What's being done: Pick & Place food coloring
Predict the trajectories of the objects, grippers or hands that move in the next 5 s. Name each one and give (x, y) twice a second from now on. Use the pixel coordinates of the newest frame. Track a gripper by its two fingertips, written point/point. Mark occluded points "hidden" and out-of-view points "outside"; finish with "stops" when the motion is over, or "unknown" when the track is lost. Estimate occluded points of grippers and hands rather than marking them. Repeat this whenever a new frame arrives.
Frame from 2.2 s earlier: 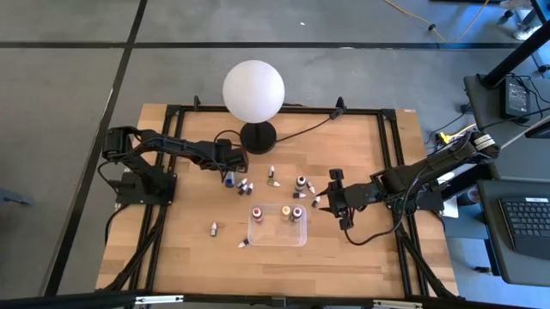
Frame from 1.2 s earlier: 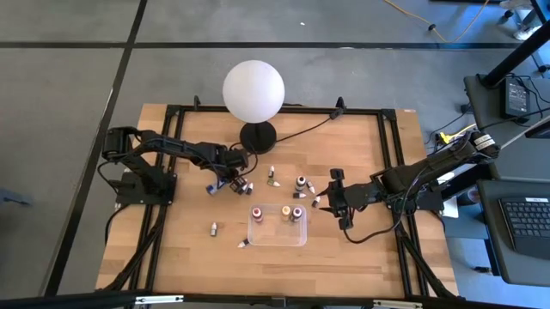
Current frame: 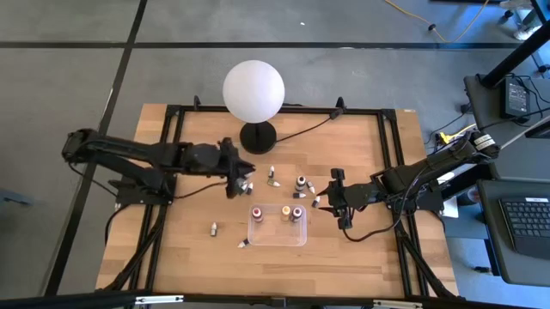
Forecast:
large blue food coloring bottle: (247, 173) (263, 202) (274, 215) (276, 217) (276, 217) (275, 217) (269, 221) (269, 220) (271, 216) (273, 214) (274, 213)
robot's left gripper: (255, 168)/(256, 169) (268, 194)/(268, 197) (278, 211)/(278, 213) (281, 212)/(281, 214) (282, 212)/(281, 215) (280, 214)/(280, 216) (274, 218)/(274, 220) (277, 215)/(278, 217) (277, 210)/(278, 211) stops

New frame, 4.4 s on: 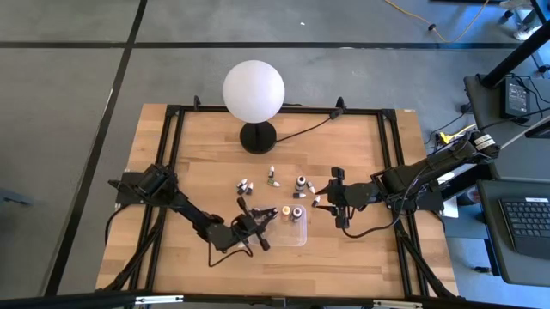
robot's left gripper: (276, 209)/(277, 211) (276, 209)/(277, 212) (276, 207)/(278, 210) (276, 209)/(278, 212) (275, 205)/(277, 207) (263, 191)/(265, 194) (276, 207)/(276, 210) (264, 204)/(263, 208) stops
robot's right gripper: (317, 207)/(316, 194) (317, 207)/(316, 195) (317, 207)/(316, 195) (317, 207)/(316, 194) (316, 207)/(315, 195) (311, 199)/(310, 186) (307, 183)/(307, 171) (300, 183)/(300, 172) (301, 183)/(301, 173) stops

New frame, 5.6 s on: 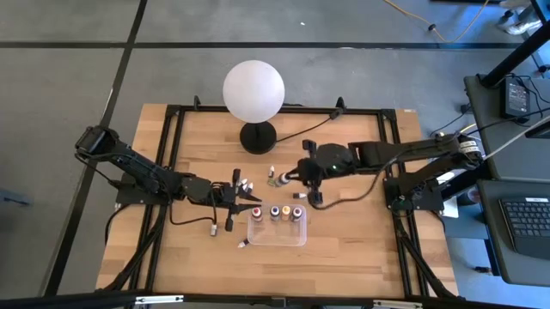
large black food coloring bottle: (283, 179) (272, 211) (268, 212) hidden hidden hidden hidden hidden (267, 213) stops
robot's left gripper: (262, 201)/(262, 205) (254, 192)/(254, 196) (253, 192)/(253, 196) (253, 192)/(253, 196) (253, 193)/(253, 197) (253, 193)/(253, 197) (253, 194)/(253, 197) (252, 205)/(251, 208) (252, 202)/(252, 206) (252, 186)/(254, 197) (252, 194)/(253, 204)
robot's right gripper: (287, 180)/(287, 177) (277, 208)/(276, 205) (266, 216)/(266, 213) (266, 215)/(265, 212) (269, 213)/(268, 210) (270, 214)/(268, 209) (275, 206)/(273, 198) (309, 210)/(308, 202) (318, 197)/(317, 190) (319, 167)/(321, 161) (319, 166)/(322, 160)

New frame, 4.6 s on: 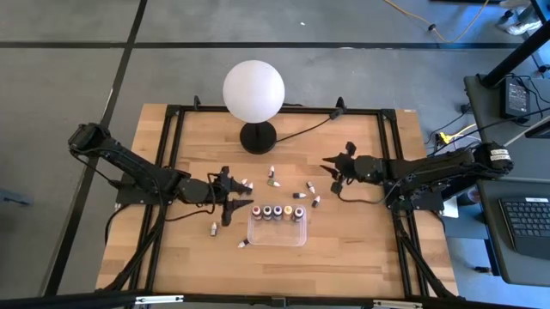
small teal dropper bottle: (214, 229) (214, 229) (214, 229) hidden (214, 229) hidden hidden hidden hidden (264, 232) (265, 233)
robot's left gripper: (253, 191)/(254, 201) (252, 195)/(252, 205) (247, 206)/(247, 215) (220, 213)/(225, 219) (213, 219)/(220, 223) (210, 228)/(219, 232) (208, 228)/(216, 233) (209, 228)/(213, 232) (214, 228)/(216, 231) (257, 233)/(257, 237) (264, 230)/(264, 235)
robot's right gripper: (320, 166)/(323, 160) (319, 170)/(320, 164) (318, 187)/(318, 181) stops

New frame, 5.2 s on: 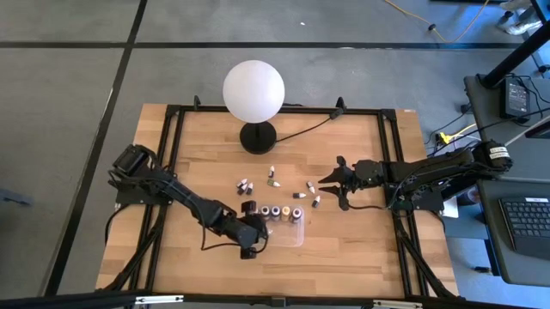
robot's left gripper: (265, 230)/(265, 235) (265, 231)/(265, 237) (268, 233)/(266, 240) (245, 237)/(241, 244) (240, 245)/(235, 252) (237, 250)/(228, 261) (238, 247)/(230, 258) (235, 241)/(232, 253) (241, 241)/(240, 252) (243, 238)/(243, 249) (243, 242)/(243, 246)
robot's right gripper: (318, 189)/(318, 182) (319, 194)/(318, 186) (324, 203)/(321, 193) (322, 202)/(320, 193) stops

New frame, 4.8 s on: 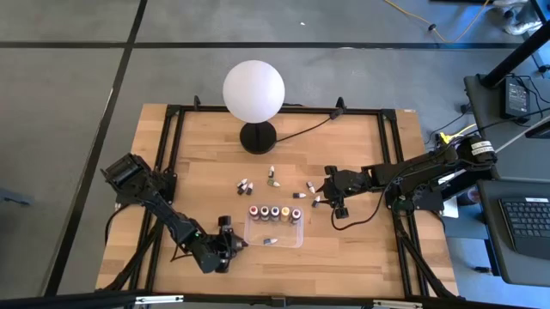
small dark dropper bottle: (242, 245) (242, 247) (253, 235) hidden hidden hidden hidden hidden hidden (259, 235) (259, 235)
robot's left gripper: (243, 240)/(243, 248) (243, 246)/(243, 250) (254, 233)/(254, 237) (261, 228)/(260, 233) (263, 232)/(263, 238) (263, 232)/(263, 238) (269, 237)/(267, 243) (259, 243)/(256, 250) (256, 240)/(253, 246) stops

